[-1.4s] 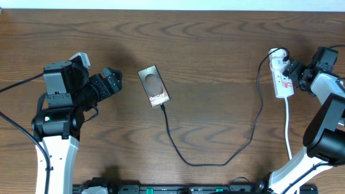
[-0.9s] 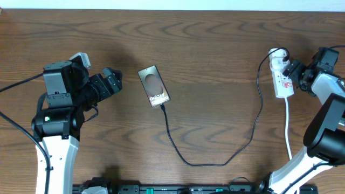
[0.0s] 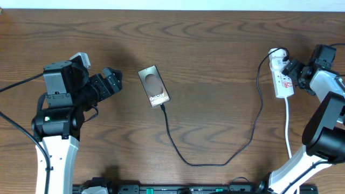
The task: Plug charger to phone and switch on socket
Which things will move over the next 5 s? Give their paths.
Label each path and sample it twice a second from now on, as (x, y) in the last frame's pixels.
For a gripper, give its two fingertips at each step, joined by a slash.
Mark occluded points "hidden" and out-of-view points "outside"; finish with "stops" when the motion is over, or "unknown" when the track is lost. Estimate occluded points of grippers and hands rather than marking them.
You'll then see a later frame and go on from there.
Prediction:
robot's left gripper: (99, 82)/(121, 72) (99, 82)/(121, 72) (99, 82)/(121, 72) (99, 88)/(122, 77) (109, 106)/(134, 105) (104, 123)/(135, 136) (104, 123)/(135, 136) (104, 128)/(135, 143) (91, 118)/(125, 127) (97, 114)/(126, 119) (97, 110)/(125, 114)
robot's right gripper: (288, 70)/(308, 84) (287, 71)/(307, 85) (269, 71)/(291, 83) (284, 62)/(312, 75) (269, 110)/(301, 115) (262, 125)/(296, 125) stops

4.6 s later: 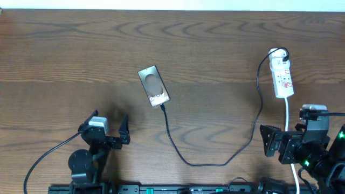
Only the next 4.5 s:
robot's right gripper: (262, 127)/(295, 126) (261, 127)/(294, 126) (261, 127)/(294, 126) (257, 121)/(292, 114) (226, 109)/(255, 96) (230, 117)/(257, 108) stops

